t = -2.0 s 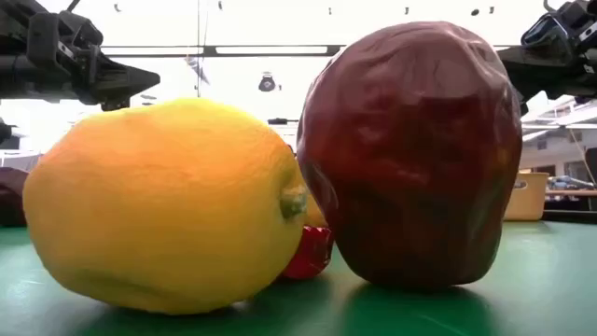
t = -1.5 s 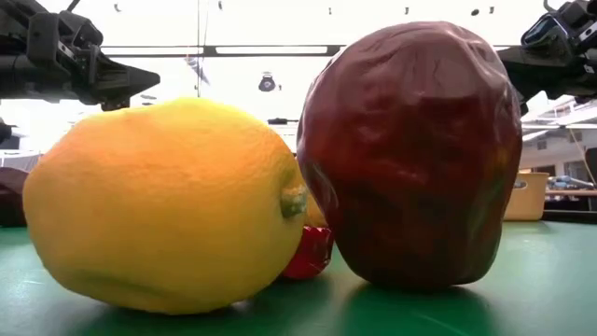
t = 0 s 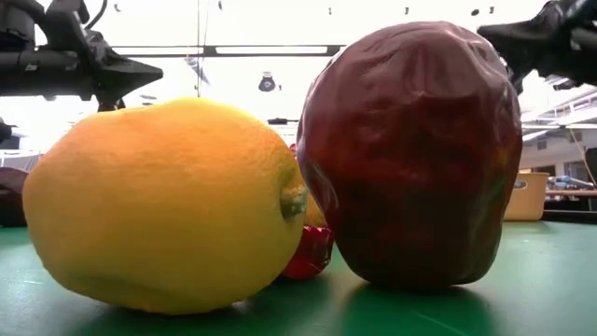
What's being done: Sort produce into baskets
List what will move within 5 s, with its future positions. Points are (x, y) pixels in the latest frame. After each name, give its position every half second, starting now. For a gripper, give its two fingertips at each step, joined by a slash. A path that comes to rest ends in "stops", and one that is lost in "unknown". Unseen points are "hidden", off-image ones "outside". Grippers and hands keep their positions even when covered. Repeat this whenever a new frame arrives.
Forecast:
robot's left gripper: (163, 75)/(163, 74) (166, 77)/(166, 75) (182, 32)/(181, 13) (178, 18)/outside (121, 89)/(129, 74) (101, 152)/(108, 151) (57, 190)/(70, 193) (46, 199)/(57, 206) (43, 206)/(48, 213) (90, 186)/(97, 188) (165, 134)/(172, 131)
robot's right gripper: (480, 24)/(478, 27) (482, 28)/(481, 30) (458, 2)/(457, 5) outside outside (380, 16)/(381, 53) (381, 26)/(384, 61) (380, 27)/(383, 62) (380, 29)/(384, 60) (378, 29)/(382, 56) (375, 28)/(381, 55)

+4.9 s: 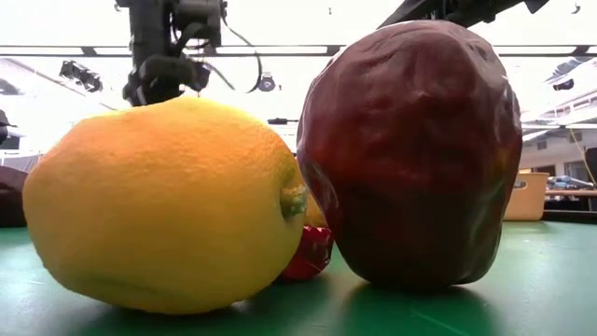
robot's left gripper: (157, 139)/(164, 137) (169, 137)/(178, 136) (175, 147)/(187, 146) (165, 168)/(177, 168) (178, 179)/(197, 177) (241, 141)/(251, 131) (314, 137)/(321, 128) (335, 172)/(330, 175) (333, 197)/(326, 203) (348, 197)/(343, 202) (331, 176)/(335, 176)
robot's right gripper: (376, 30)/(382, 57) (373, 21)/(378, 49) (373, 21)/(379, 49) (371, 43)/(379, 67) (371, 47)/(380, 71) (379, 60)/(388, 82) (392, 22)/(398, 50) (393, 18)/(401, 46) (395, 10)/(404, 40) outside/(408, 27) outside/(412, 27)

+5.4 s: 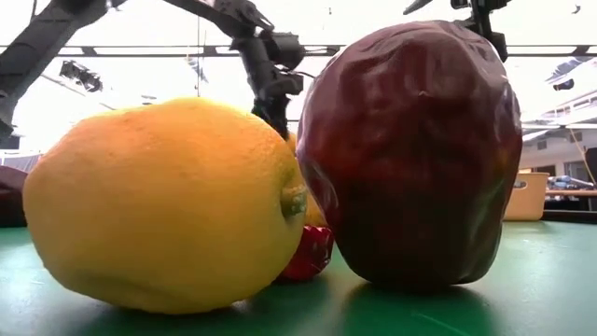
large yellow lemon: (165, 205) (165, 205) (165, 205) (165, 205) (165, 205) (165, 205) (165, 205) (173, 207) (179, 196) (167, 164) (150, 134)
robot's left gripper: (274, 139)/(280, 136) (191, 155)/(202, 155) (160, 176)/(178, 179) (191, 133)/(199, 124) (237, 75)/(220, 41) (258, 64)/outside (200, 133)/(109, 37) (239, 205)/(154, 163) (217, 200)/(166, 164) (204, 149)/(152, 91) (197, 137)/(155, 61)
robot's right gripper: (404, 15)/(413, 43) (404, 19)/(413, 46) (402, 22)/(410, 48) (401, 23)/(408, 48) (400, 24)/(406, 49) (405, 21)/(410, 58) (407, 1)/(411, 50) outside/(427, 44) outside/(421, 49) outside/(415, 49) outside/(418, 47)

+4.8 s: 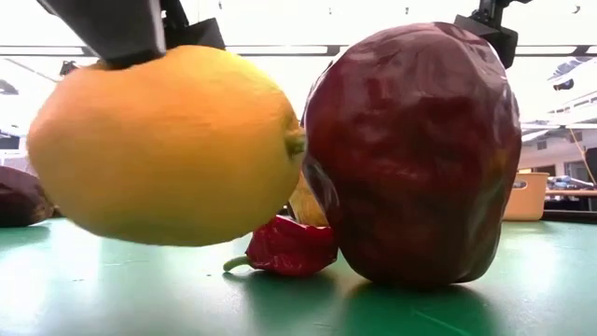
large yellow lemon: (165, 147) (195, 95) (223, 95) (214, 125) (197, 147) (179, 174) (162, 184) (145, 194) (135, 200) stops
robot's left gripper: (200, 147)/(155, 82) (234, 68)/(222, 20) (228, 100)/(232, 89) (208, 124)/(219, 121) (193, 133)/(204, 131) (160, 168)/(175, 168) (154, 170)/(180, 172) (244, 135)/(253, 123) (287, 101)/(286, 85) (287, 113)/(289, 98) (279, 117)/(281, 96)
robot's right gripper: outside/(418, 47) outside/(415, 54) (376, 39)/(385, 79) (360, 62)/(373, 95) (349, 67)/(364, 97) (352, 75)/(368, 104) (352, 69)/(367, 102) (388, 99)/(408, 131) (451, 105)/(476, 138) (539, 17)/(595, 68) outside

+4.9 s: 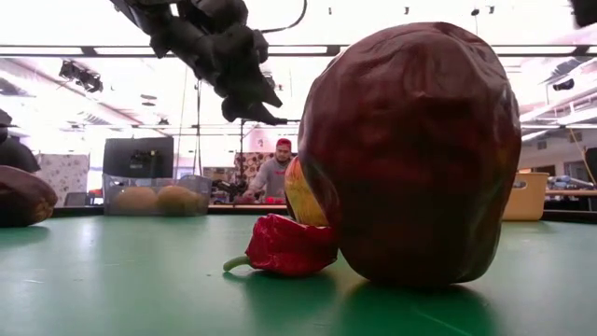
red and yellow apple: (319, 192) (319, 192) (319, 192) (319, 192) (319, 192) (312, 191) (294, 191) stops
small yellow lemon: hidden hidden hidden hidden hidden hidden (322, 203) (278, 181) (235, 159) (209, 146) hidden
robot's left gripper: (277, 122)/(280, 104) (300, 47)/outside (277, 46)/outside (342, 118)/(349, 90) (389, 150)/(394, 143) (372, 204)/(372, 210) (365, 210)/(366, 215) (356, 113)/(356, 107) (267, 125)/(270, 123) (184, 166)/(197, 167) (161, 168)/(181, 173)
robot's right gripper: outside outside outside outside outside outside outside outside outside (540, 95)/(545, 96) (530, 100)/(537, 99)

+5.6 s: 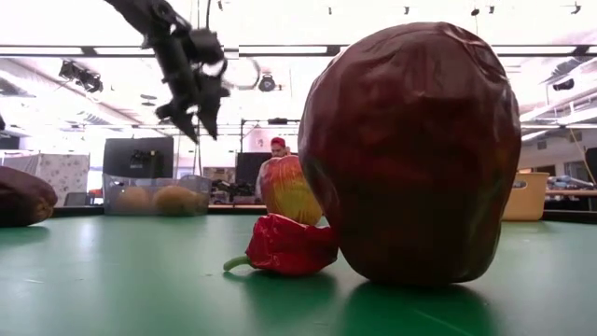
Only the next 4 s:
small yellow lemon: hidden hidden hidden hidden hidden (372, 7) (307, 5) (296, 15) (287, 39)
robot's left gripper: (200, 142)/(217, 137) (248, 91)/(256, 76) (267, 58)/(269, 29) (271, 51)/(275, 19) (272, 49)/(276, 17) (282, 26)/outside (295, 6)/outside (293, 23)/outside (290, 36)/(291, 20)
robot's right gripper: outside outside outside outside outside outside/(381, 19) outside/(315, 11) (286, 4)/(301, 17) (292, 19)/(312, 33)

